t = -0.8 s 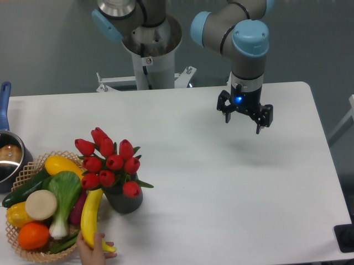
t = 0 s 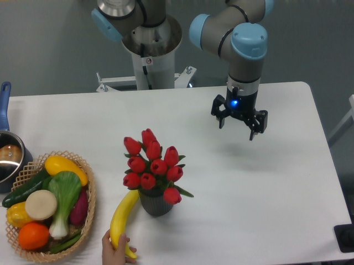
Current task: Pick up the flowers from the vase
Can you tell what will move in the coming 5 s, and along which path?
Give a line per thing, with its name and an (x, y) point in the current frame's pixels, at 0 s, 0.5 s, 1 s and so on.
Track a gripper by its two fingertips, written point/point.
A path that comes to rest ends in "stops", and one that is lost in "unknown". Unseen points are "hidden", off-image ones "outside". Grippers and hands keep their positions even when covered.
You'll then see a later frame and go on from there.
red tulip bouquet: (154, 168) (153, 168) (152, 168) (149, 169) (145, 171) (146, 169) (151, 160) (165, 149) (184, 138) (203, 126) (235, 126)
gripper: (250, 137)/(222, 126) (224, 155)/(195, 140) (192, 166)/(164, 145) (169, 182)/(144, 156) (148, 182)/(142, 175) (149, 177)/(149, 177) (147, 167)/(147, 167) (162, 161)/(162, 161) (162, 153)/(162, 153) (182, 143)/(182, 143) (251, 134)/(251, 134)

